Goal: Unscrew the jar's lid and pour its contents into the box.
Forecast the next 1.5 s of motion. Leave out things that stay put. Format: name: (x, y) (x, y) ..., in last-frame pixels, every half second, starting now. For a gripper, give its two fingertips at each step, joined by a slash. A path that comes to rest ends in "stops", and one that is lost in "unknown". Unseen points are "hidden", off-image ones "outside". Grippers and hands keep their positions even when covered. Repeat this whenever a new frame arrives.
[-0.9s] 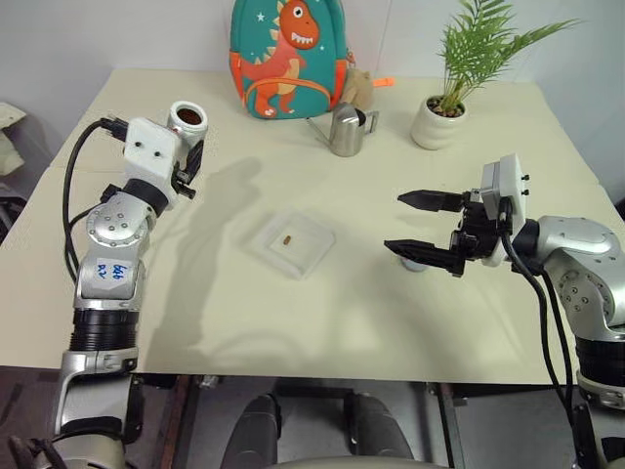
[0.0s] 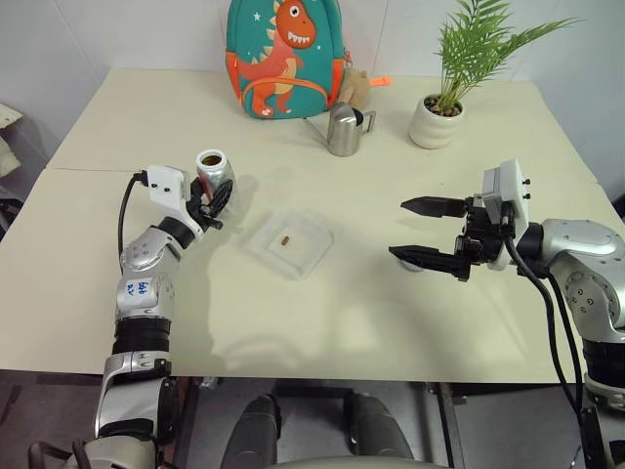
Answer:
open silver and white jar: (217, 183) (223, 194) (219, 198) (219, 198)
left gripper: (198, 176)/(231, 180) (205, 186)/(242, 197) (202, 195)/(236, 214) (192, 207)/(225, 234)
right gripper: (400, 204)/(388, 248) (400, 208)/(388, 252) (407, 208)/(396, 253) (428, 206)/(416, 251)

